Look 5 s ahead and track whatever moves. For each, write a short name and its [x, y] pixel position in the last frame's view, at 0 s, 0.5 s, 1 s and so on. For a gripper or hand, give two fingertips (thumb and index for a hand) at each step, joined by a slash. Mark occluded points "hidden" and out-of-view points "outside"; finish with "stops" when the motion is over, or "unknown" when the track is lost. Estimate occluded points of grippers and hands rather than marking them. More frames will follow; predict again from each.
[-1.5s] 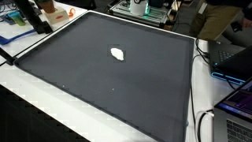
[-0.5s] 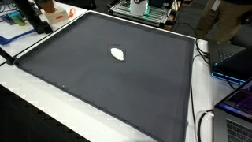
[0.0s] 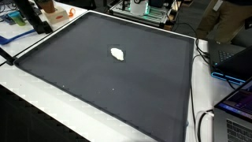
black handheld controller: hidden hidden [247, 21] [243, 20] [245, 21] [243, 20] [241, 20] [241, 21] stops
gripper: [106, 6]/[123, 10] [114, 19]/[130, 21] [114, 20]/[130, 18] [107, 17]/[123, 14] [107, 16]/[123, 11] [107, 15]/[123, 9] [107, 18]/[122, 12] [109, 26]/[124, 21] [108, 29]/[124, 24] [108, 32]/[124, 29] [110, 40]/[125, 37]

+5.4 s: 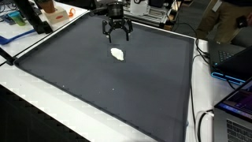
gripper: [112, 44]/[128, 41] [120, 45]/[135, 45] [120, 41]/[136, 42] [115, 37]/[133, 40] [112, 31]/[129, 36] [104, 30]/[121, 36] [105, 34]/[122, 40] [104, 35]/[121, 40] [109, 37]/[123, 43] [110, 38]/[124, 43] [105, 38]/[117, 44]

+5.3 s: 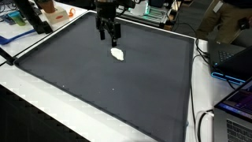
gripper: [104, 41]/[115, 47] [106, 43]/[115, 49] [110, 42]/[119, 48] [106, 43]/[113, 49] [105, 43]/[109, 50] [104, 44]/[107, 50] [101, 45]/[103, 51] [99, 44]/[99, 51] [113, 41]/[119, 47] [128, 28]/[140, 32] [137, 3]/[153, 7]

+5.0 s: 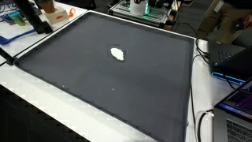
teal scoop with black grip block: hidden hidden hidden hidden hidden hidden [179, 2] [182, 1] [174, 2] [166, 2] [152, 3]
black handheld controller: [240, 24] [240, 24] [240, 23] [222, 15] [201, 4] hidden hidden hidden hidden hidden hidden
human hand: [246, 20]/[245, 26] [246, 20]/[244, 26] [247, 19]/[245, 25] [225, 13]/[224, 19] [196, 6]/[196, 10] [188, 4]/[190, 7] [182, 2]/[185, 5] outside outside outside [236, 3]/[235, 8]
gripper: [137, 3]/[153, 7] outside/[154, 2] outside outside outside outside outside outside outside outside outside

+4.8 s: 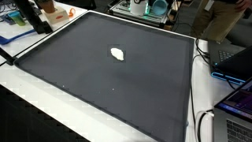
teal scoop with black grip block: [161, 3] [139, 4] [129, 9] [124, 16] [119, 23] [118, 26] [119, 33] [118, 36] [117, 38] [125, 34] [128, 33]
gripper: outside outside outside outside [116, 9]/[125, 11] [114, 13]/[123, 15] [116, 22]/[125, 24] [115, 28]/[123, 30] [114, 30]/[122, 32] [116, 28]/[125, 30] [127, 25]/[136, 26]

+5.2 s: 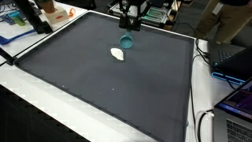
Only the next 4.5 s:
teal scoop with black grip block: [128, 34] [119, 36] [117, 38] [114, 39] [119, 34] [129, 26] [139, 20] hidden hidden hidden
black handheld controller: hidden hidden hidden hidden hidden hidden hidden hidden [189, 9] [219, 5]
human hand: outside outside outside outside outside outside [195, 3]/[192, 7] [157, 9]/[153, 15] [185, 7]/[181, 14] [225, 3]/[222, 9]
gripper: [126, 24]/[135, 26] [118, 27]/[127, 29] [115, 30]/[123, 32] [110, 31]/[119, 34] [109, 29]/[117, 32] [137, 7]/[146, 9] [139, 5]/[149, 7] [146, 2]/[156, 2] outside outside

